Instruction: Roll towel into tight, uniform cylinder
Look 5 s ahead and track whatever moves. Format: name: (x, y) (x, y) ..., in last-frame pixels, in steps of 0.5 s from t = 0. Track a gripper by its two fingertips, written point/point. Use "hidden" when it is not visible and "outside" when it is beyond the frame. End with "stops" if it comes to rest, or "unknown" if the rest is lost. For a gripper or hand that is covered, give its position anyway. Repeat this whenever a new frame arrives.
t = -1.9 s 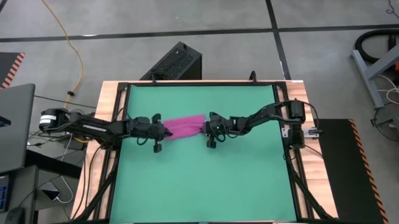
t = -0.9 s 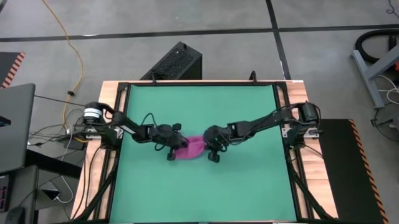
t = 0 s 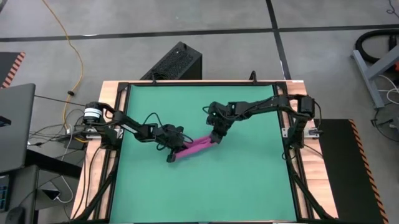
robot's left gripper: (185, 152)/(185, 152) (186, 152)/(186, 152) (186, 152)/(186, 152) (184, 149)/(184, 149) (178, 149)/(178, 149) (183, 161)/(183, 161) (183, 154)/(183, 154) (179, 149)/(179, 149) stops
robot's right gripper: (210, 143)/(210, 142) (208, 143)/(208, 143) (208, 141)/(208, 141) (207, 141)/(207, 140) (207, 140)/(207, 140) (206, 140)/(206, 140) (205, 141)/(206, 141) (205, 141)/(206, 141) (205, 140)/(206, 140) (205, 134)/(205, 133) (207, 125)/(208, 123)

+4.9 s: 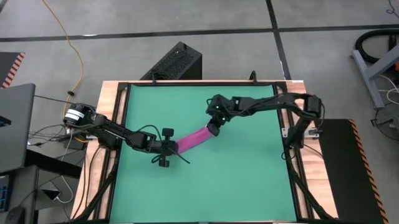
robot's left gripper: (177, 149)/(177, 149) (177, 149)/(177, 149) (177, 148)/(177, 148) (175, 147)/(175, 147) (180, 140)/(180, 140) (183, 141)/(183, 141) stops
robot's right gripper: (206, 127)/(207, 125) (201, 132)/(201, 132) (200, 133)/(200, 133) (202, 135)/(202, 135) (202, 136)/(202, 136) (201, 135)/(202, 134) (202, 136)/(202, 136) (200, 134)/(200, 134) (194, 139)/(194, 139) (192, 139)/(192, 138) (195, 137)/(196, 137)

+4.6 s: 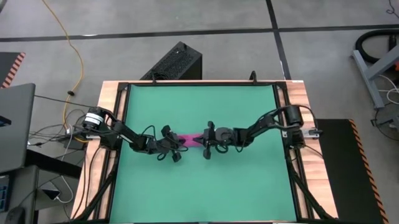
robot's left gripper: (183, 142)/(183, 142) (184, 143)/(184, 143) (184, 137)/(184, 137) (187, 137)/(187, 137) (185, 138)/(185, 138) (185, 138)/(185, 138) (184, 138)/(184, 138) (186, 139)/(186, 139) (185, 138)/(185, 138) (191, 138)/(191, 138) (203, 143)/(203, 143)
robot's right gripper: (193, 139)/(193, 138) (196, 137)/(196, 137) (196, 138)/(196, 138) (196, 139)/(196, 138) (200, 139)/(200, 139) (197, 137)/(197, 137) (208, 136)/(208, 135) (210, 138)/(210, 138) stops

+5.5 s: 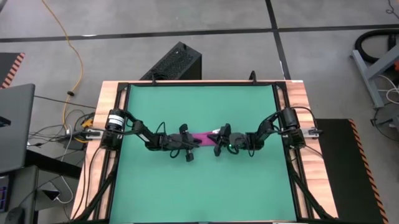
robot's left gripper: (200, 143)/(200, 143) (199, 143)/(199, 143) (200, 144)/(200, 144) (197, 148)/(197, 148) (184, 138)/(184, 138) (185, 142)/(185, 142) (180, 138)/(180, 138) (181, 135)/(181, 135) (180, 135)/(180, 135) (183, 138)/(183, 138) (180, 132)/(180, 132)
robot's right gripper: (210, 140)/(210, 140) (207, 136)/(207, 136) (201, 140)/(201, 139) (203, 140)/(203, 139) (202, 140)/(202, 139) (202, 140)/(202, 140) (202, 140)/(202, 140) (203, 137)/(203, 137) (204, 137)/(204, 136) (204, 139)/(204, 139) (202, 134)/(202, 134)

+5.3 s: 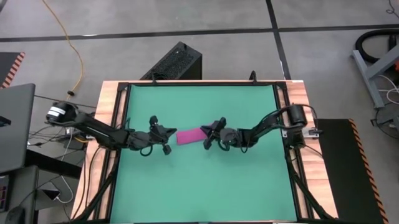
robot's left gripper: (177, 129)/(177, 129) (174, 130)/(174, 131) (176, 134)/(176, 135) (176, 135)/(176, 136) (179, 133)/(180, 133) (186, 135)/(186, 135) (184, 134)/(184, 134) (185, 135)/(185, 135) (186, 137)/(186, 137) (187, 137)/(187, 137) (188, 140)/(188, 140)
robot's right gripper: (200, 126)/(202, 124) (207, 122)/(208, 119) (213, 128)/(214, 126) (210, 129)/(211, 127) (207, 131)/(208, 130) (205, 132)/(206, 131) (205, 132)/(206, 130) (210, 127)/(211, 126) (213, 121)/(214, 120) (211, 126)/(212, 126) (212, 128)/(212, 128)

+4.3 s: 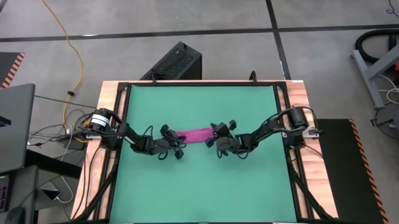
robot's left gripper: (186, 137)/(187, 137) (188, 140)/(188, 140) (186, 135)/(186, 135) (186, 149)/(186, 149) (178, 139)/(178, 139) (176, 137)/(176, 137) (178, 137)/(178, 137) (181, 140)/(181, 140) (188, 142)/(188, 142) (185, 125)/(185, 125) (184, 136)/(184, 136)
robot's right gripper: (211, 123)/(211, 122) (211, 127)/(211, 127) (213, 129)/(214, 129) (213, 129)/(213, 129) (213, 129)/(213, 129) (213, 128)/(213, 128) (215, 122)/(215, 122) (208, 128)/(208, 128) (209, 132)/(209, 132) stops

